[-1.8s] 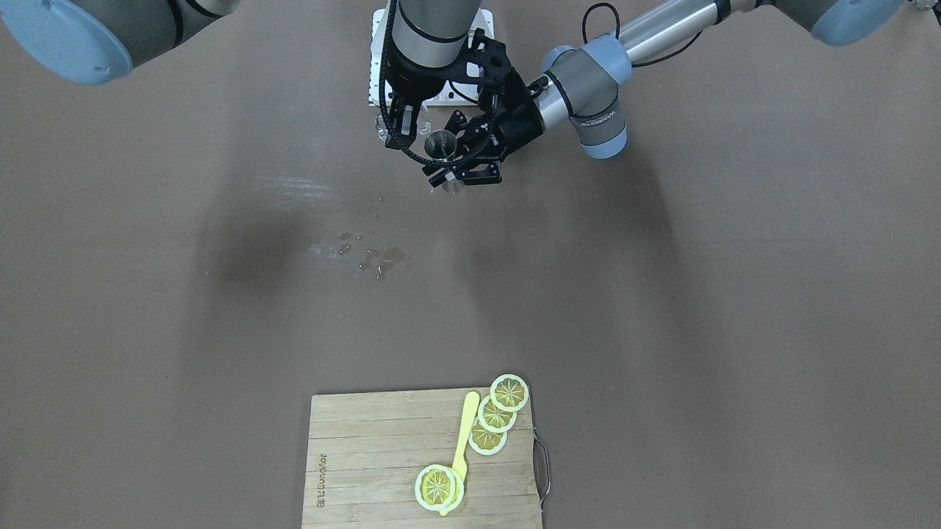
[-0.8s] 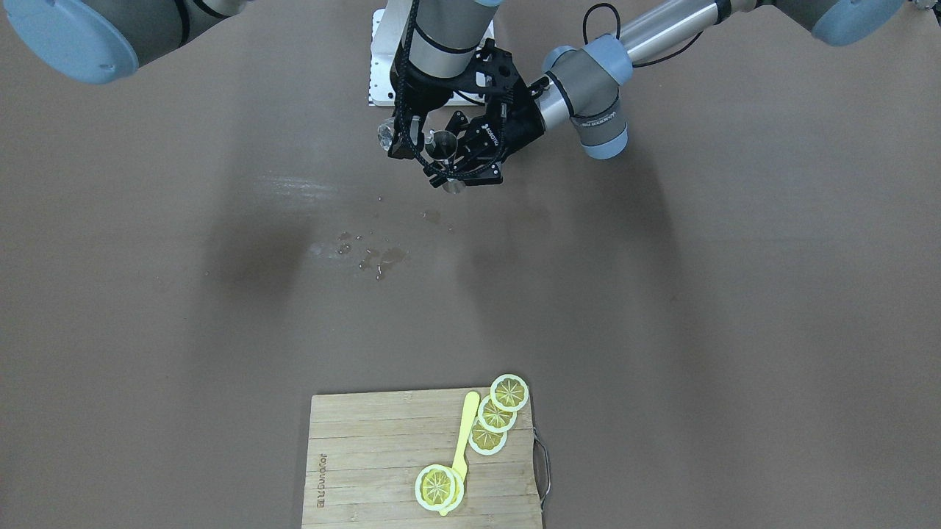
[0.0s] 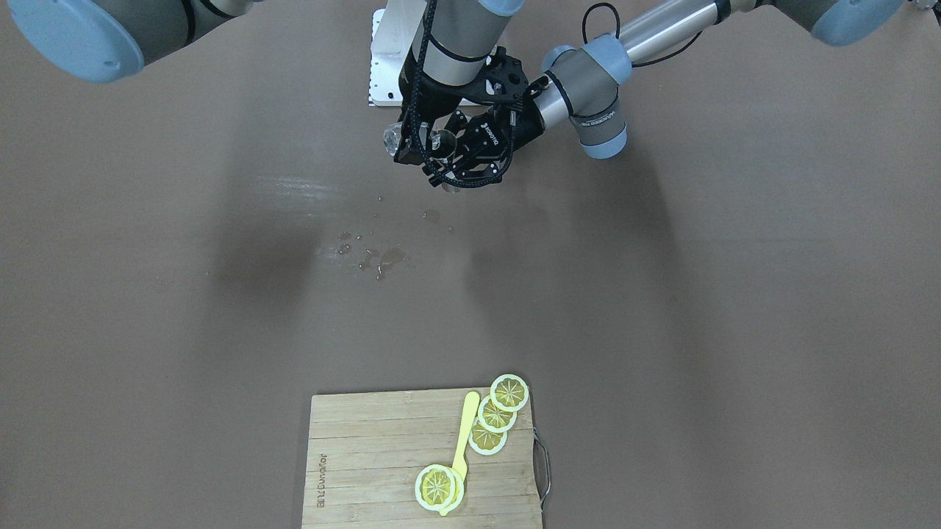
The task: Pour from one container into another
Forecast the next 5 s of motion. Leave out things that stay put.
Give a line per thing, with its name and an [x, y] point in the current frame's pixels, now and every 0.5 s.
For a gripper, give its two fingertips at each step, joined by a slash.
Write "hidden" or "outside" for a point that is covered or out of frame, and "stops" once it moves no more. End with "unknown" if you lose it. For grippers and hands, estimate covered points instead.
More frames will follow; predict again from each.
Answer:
small clear glass cup: [407, 138] [408, 136] [410, 135] [404, 128] [392, 118] [354, 127] [301, 142] [243, 159] [165, 197] [138, 227] [114, 257]
steel jigger: [445, 162] [446, 162] [447, 162] [447, 162] [447, 162] [449, 165] [471, 184] [501, 207] [535, 224] [558, 236] [581, 248]
robot's left gripper: [430, 183]/[425, 174] [430, 183]/[425, 174] [430, 183]/[425, 174] [430, 184]/[425, 175] [431, 185]/[426, 176] [433, 187]/[427, 178] [449, 208]/[443, 199] [482, 234]/[475, 225] [517, 253]/[509, 245] [555, 272]/[546, 264] [572, 280]/[562, 273]
robot's right gripper: [401, 133]/[399, 161] [401, 133]/[399, 162] [403, 132]/[401, 161] [403, 122]/[401, 151] [379, 121]/[376, 151] [348, 132]/[345, 161] [306, 147]/[302, 176] [254, 166]/[248, 196] [189, 198]/[180, 228] [152, 232]/[142, 262] [141, 259]/[127, 288]

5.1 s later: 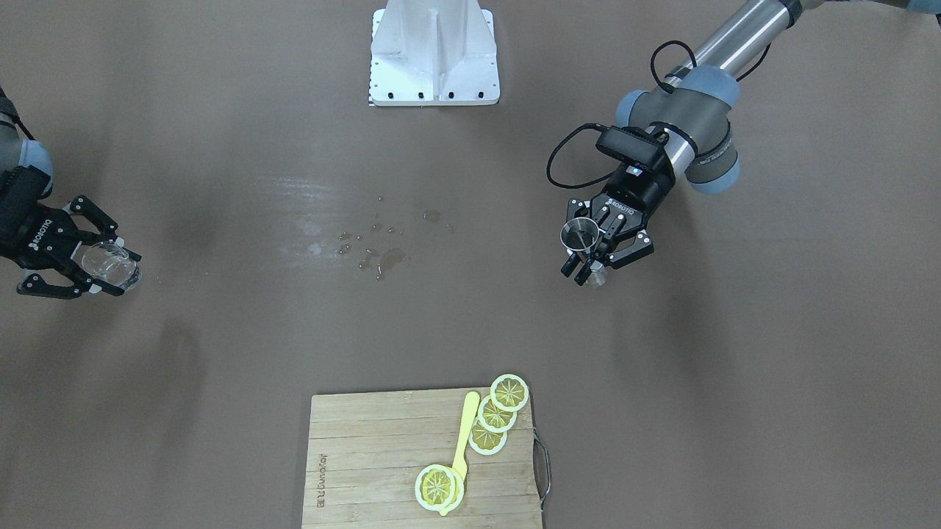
small clear glass cup: [107, 264] [120, 272] [133, 279] [142, 276] [148, 265] [153, 265] [158, 267] [163, 270] stops
steel jigger: [587, 251] [600, 255] [613, 260] [638, 258] [675, 252] [678, 244] [675, 236] [671, 229] [664, 222] [663, 218] [666, 214]
robot's left gripper: [574, 282]/[563, 276] [570, 290]/[559, 284] [590, 299]/[578, 292] [632, 286]/[618, 284] [682, 285]/[667, 286] [691, 267]/[679, 268] [687, 261]/[676, 263] [682, 256]/[672, 258] [672, 248]/[662, 249] [674, 245]/[664, 246] [677, 241]/[666, 242]
robot's right gripper: [138, 262]/[123, 291] [140, 272]/[123, 301] [165, 288]/[146, 315] [173, 268]/[152, 292] [173, 261]/[155, 285] [180, 271]/[164, 295] [183, 267]/[169, 291] [185, 267]/[171, 291] [188, 271]/[173, 295] [189, 259]/[162, 303] [183, 260]/[154, 305]

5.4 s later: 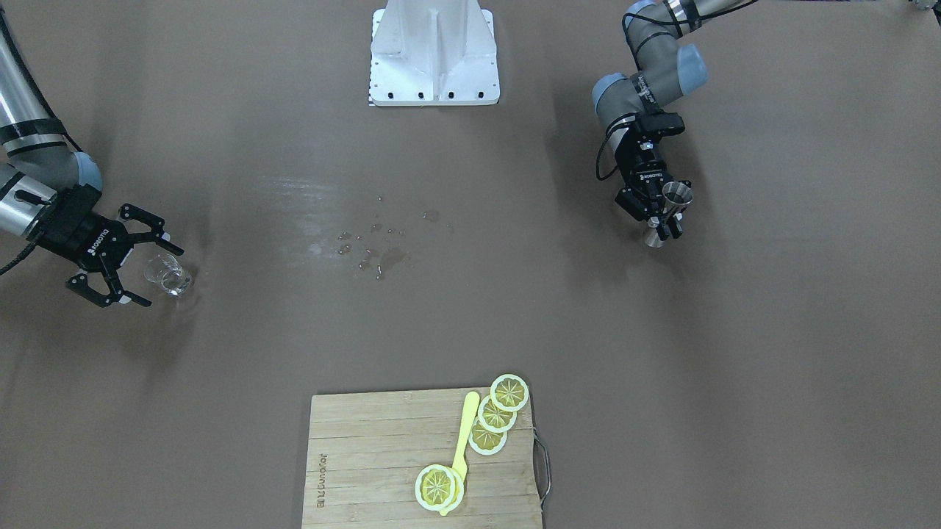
robot's left gripper: [677, 236]/[666, 238] [672, 235]/[662, 236] [678, 230]/[654, 234] [682, 225]/[649, 230] [691, 205]/[644, 210] [683, 190]/[635, 192] [700, 163]/[649, 164] [704, 135]/[648, 139] [681, 125]/[619, 132] [656, 180]/[590, 185] [669, 280]/[602, 275]
robot's right gripper: [181, 257]/[151, 303] [177, 255]/[145, 303] [164, 277]/[126, 326] [142, 318]/[95, 366] [102, 345]/[44, 392] [29, 355]/outside outside outside outside outside outside

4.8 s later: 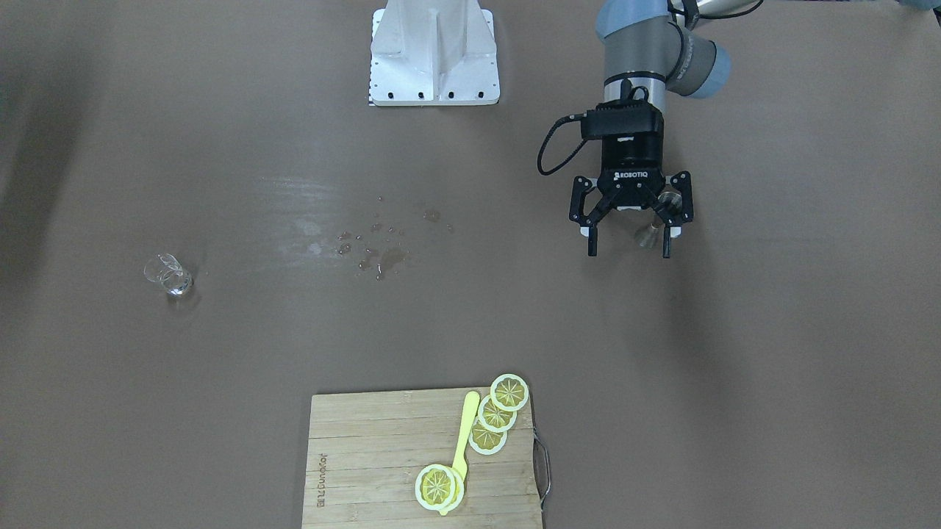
robot's left gripper: [661, 253]/[594, 252] [700, 323]/[632, 308] [791, 372]/[716, 344] [932, 372]/[852, 339] outside/[913, 288] outside/[918, 251] outside/[924, 227] outside/[926, 222] outside/[937, 217] outside outside

